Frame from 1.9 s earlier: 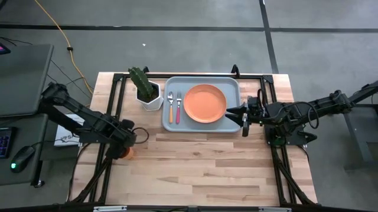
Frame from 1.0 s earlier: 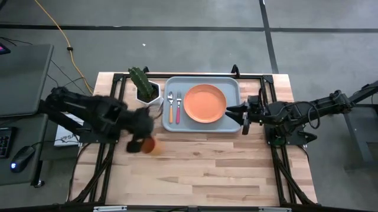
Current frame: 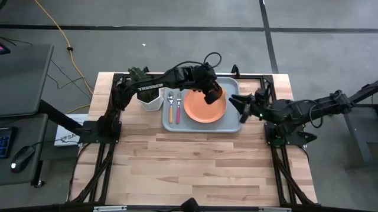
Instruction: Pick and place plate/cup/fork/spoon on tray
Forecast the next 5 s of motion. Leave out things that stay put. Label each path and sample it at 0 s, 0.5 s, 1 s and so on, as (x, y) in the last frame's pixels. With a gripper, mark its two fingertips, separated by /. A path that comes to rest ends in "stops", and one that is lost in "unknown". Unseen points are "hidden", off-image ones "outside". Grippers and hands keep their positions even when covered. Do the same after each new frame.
orange cup: (218, 93) (221, 93) (223, 93) (226, 93) (229, 94) (232, 94) (240, 93) (240, 94) (236, 87) (233, 83) (231, 84)
robot's left gripper: (212, 85)/(212, 85) (217, 87)/(217, 87) (218, 88)/(218, 88) (222, 89)/(222, 89) (223, 89)/(224, 90) (229, 83)/(232, 89) (221, 76)/(223, 83) (213, 88)/(213, 95) (179, 87)/(178, 93) (161, 85)/(159, 92) (162, 85)/(159, 92)
robot's right gripper: (230, 98)/(232, 95) (229, 93)/(233, 92) (227, 94)/(231, 93) (230, 94)/(235, 93) (235, 93)/(235, 93) (239, 92)/(239, 92) (248, 88)/(248, 88) (248, 93)/(248, 93) (243, 83)/(243, 83) (239, 78)/(239, 78) (236, 81)/(236, 81)

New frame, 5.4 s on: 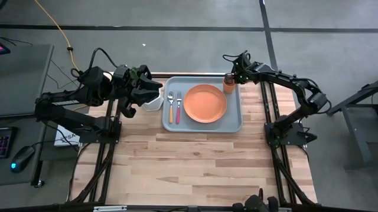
robot's left gripper: (162, 85)/(159, 92) (162, 85)/(159, 92) (162, 85)/(159, 92) (162, 85)/(159, 92) (162, 85)/(159, 92) (162, 85)/(159, 92) (164, 88)/(162, 94) (156, 100)/(156, 100) (144, 107)/(144, 107) (144, 111)/(144, 111) (146, 116)/(146, 116)
robot's right gripper: (235, 80)/(235, 80) (235, 80)/(235, 80) (233, 81)/(238, 81) (238, 70)/(244, 71) (233, 68)/(237, 66) (225, 75)/(226, 71) (222, 93)/(222, 93) (223, 95)/(223, 95) stops

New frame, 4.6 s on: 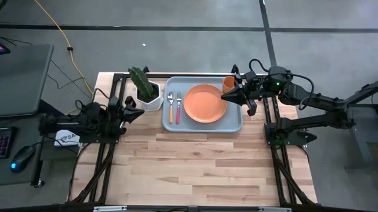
robot's left gripper: (144, 112)/(144, 112) (147, 117)/(147, 117) (149, 121)/(149, 121) (149, 122)/(149, 122) (149, 122)/(149, 122) (148, 128)/(148, 128) stops
robot's right gripper: (222, 97)/(222, 97) (221, 96)/(221, 96) (221, 95)/(221, 95) (221, 95)/(221, 95) (221, 95)/(221, 95) (221, 94)/(221, 94) (221, 95)/(221, 95) (231, 106)/(231, 106) (249, 120)/(249, 120) (245, 118)/(245, 118) (243, 126)/(243, 126)

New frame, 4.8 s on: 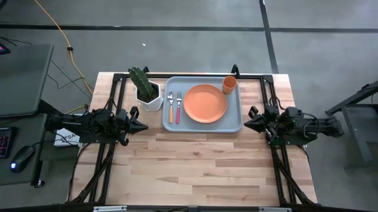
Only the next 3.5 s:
robot's right gripper: (244, 124)/(244, 124) (238, 128)/(238, 128) (236, 122)/(236, 122) stops

